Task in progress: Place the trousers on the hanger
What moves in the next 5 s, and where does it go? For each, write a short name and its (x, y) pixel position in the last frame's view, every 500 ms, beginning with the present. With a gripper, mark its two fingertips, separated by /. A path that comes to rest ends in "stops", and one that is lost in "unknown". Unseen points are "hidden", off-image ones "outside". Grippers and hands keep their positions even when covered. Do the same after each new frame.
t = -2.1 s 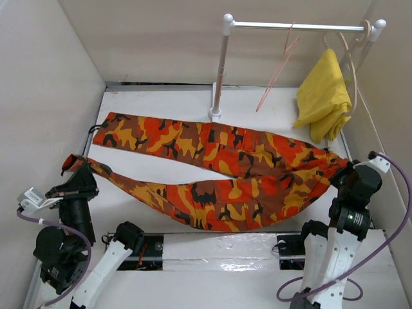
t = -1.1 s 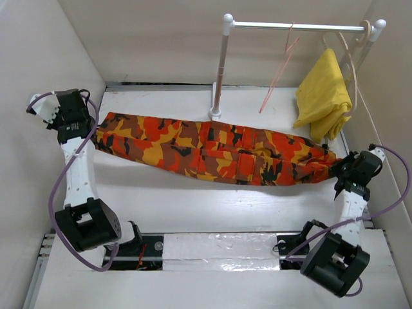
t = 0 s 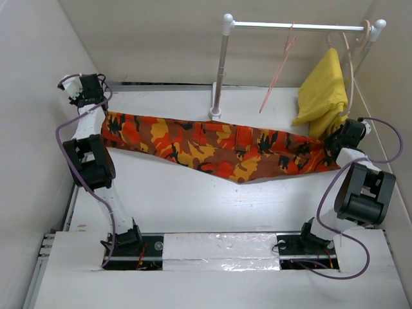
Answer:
robot's left gripper: (86, 108)/(86, 108) (97, 115)/(105, 107) (98, 135)/(103, 129) (114, 139)/(116, 136) (106, 143)/(109, 140) (107, 140)/(110, 137) (102, 134)/(105, 130) (106, 134)/(107, 132) stops
robot's right gripper: (329, 140)/(329, 140) (326, 131)/(332, 138) (310, 131)/(316, 135) (286, 143)/(286, 143) (277, 146)/(278, 146) (267, 146)/(268, 146) (266, 146)/(267, 146) stops

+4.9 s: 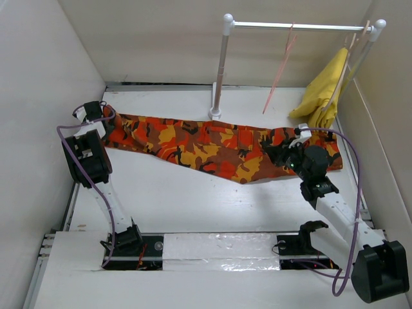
robot's left gripper: (106, 136)/(106, 135) (105, 137)/(107, 135) (106, 136)/(106, 136) (106, 136)/(106, 136) (106, 137)/(108, 135) (107, 138)/(109, 136) (107, 137)/(107, 137) (100, 138)/(100, 138) (97, 147)/(102, 142) (101, 149)/(109, 140) (107, 141)/(107, 141)

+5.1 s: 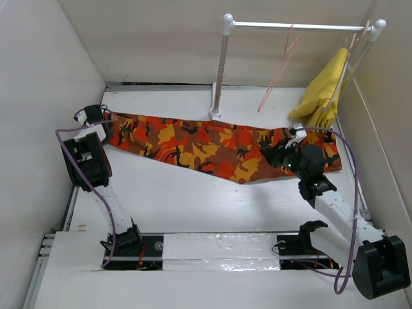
orange camouflage trousers: (222, 149) (220, 153) (216, 158) (216, 158) (216, 159) (217, 160) (213, 161) (200, 158) (216, 164) (218, 173) (193, 177)
robot's left gripper: (106, 141)/(106, 141) (103, 162)/(103, 162) (89, 172)/(98, 162) (178, 131)/(178, 131) (216, 159)/(216, 159) (202, 158)/(202, 158) (208, 170)/(208, 170) (211, 186)/(211, 186) (259, 196)/(259, 196) (208, 165)/(214, 164) (145, 141)/(150, 139)
robot's right gripper: (260, 149)/(261, 149) (267, 146)/(268, 145) (293, 139)/(311, 142) (312, 150)/(329, 163) (321, 154)/(328, 169) (329, 159)/(329, 159) (294, 144)/(294, 144) (252, 136)/(252, 136) (257, 118)/(257, 118) (230, 112)/(231, 112) (160, 131)/(160, 131)

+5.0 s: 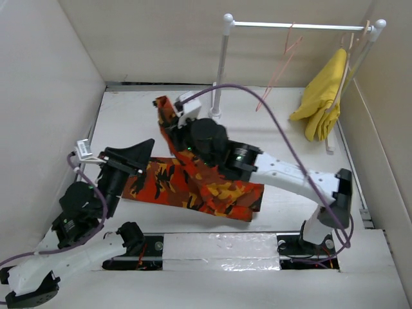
orange camouflage trousers: (193, 177) (182, 192) stops
pink wire hanger: (279, 70) (279, 70) (279, 70) (279, 70) (279, 70) (279, 70) (283, 67) (282, 63) (283, 67) (269, 113) (261, 151)
robot's left gripper: (149, 141)/(153, 139) (131, 148)/(135, 146) (188, 176)/(196, 175) (203, 178)/(210, 178) (219, 154)/(219, 154) (217, 158)/(219, 159) (218, 161)/(221, 161) (217, 160)/(220, 161) (216, 160)/(221, 161) (216, 159)/(223, 161) (240, 161)/(247, 163)
robot's right gripper: (166, 128)/(166, 128) (140, 190)/(153, 177) (213, 199)/(213, 199) (227, 208)/(230, 206) (288, 118)/(292, 119) (264, 77)/(285, 78) (272, 80)/(279, 81) (271, 82)/(272, 82) (277, 82)/(277, 82) (268, 126)/(268, 126) (259, 171)/(259, 171)

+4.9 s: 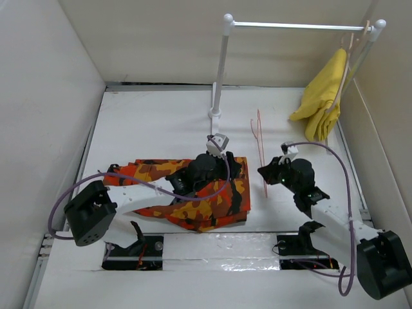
orange camouflage trousers: (180, 192) (180, 192) (180, 192) (180, 192) (180, 192) (180, 192) (180, 192) (180, 192) (187, 191) (204, 187) (214, 185)
pink wire hanger: (261, 149) (261, 158) (259, 166) (262, 167) (260, 168) (261, 167) (250, 186) (248, 186) (240, 185) (222, 185) (211, 184)
robot's left gripper: (232, 161)/(239, 164) (255, 159)/(264, 162) (257, 154)/(264, 155) (257, 159)/(265, 161) (251, 157)/(259, 158) (258, 159)/(258, 159) (243, 174)/(243, 174) (241, 175)/(241, 175) (236, 174)/(236, 174) (214, 175)/(214, 175) (202, 174)/(202, 174)
robot's right gripper: (258, 168)/(259, 168) (259, 179)/(259, 179) (256, 182)/(257, 182) (261, 182)/(261, 182) (259, 182)/(260, 181) (254, 186)/(262, 183) (256, 185)/(256, 185) (241, 188)/(250, 186) (247, 181)/(247, 181) (273, 172)/(273, 172) (277, 172)/(277, 172)

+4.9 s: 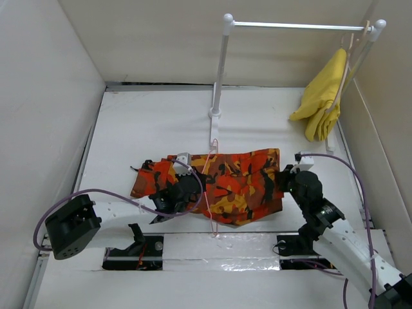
orange camouflage trousers: (214, 185) (215, 184) (216, 182) (219, 179) (228, 174) (234, 171) (238, 159) (247, 146) (249, 116) (244, 103) (244, 100)
pink wire hanger: (211, 185) (211, 180) (211, 175) (212, 168) (219, 159) (230, 151) (243, 135) (254, 112) (257, 79) (251, 68) (253, 67)
robot's left gripper: (203, 174)/(203, 174) (199, 173)/(199, 173) (200, 171)/(200, 171) (211, 152)/(211, 152) (219, 145)/(219, 145) (229, 138)/(229, 138) (247, 112)/(253, 113) (234, 99)/(248, 102) (207, 119)/(221, 122) (194, 136)/(207, 139) (196, 146)/(208, 149)
robot's right gripper: (277, 172)/(277, 172) (279, 172)/(279, 172) (275, 170)/(276, 170) (234, 173)/(245, 166) (214, 177)/(224, 170) (213, 176)/(213, 176) (220, 155)/(220, 155) (236, 133)/(236, 133) (234, 92)/(234, 92) (231, 80)/(231, 80) (239, 76)/(239, 76)

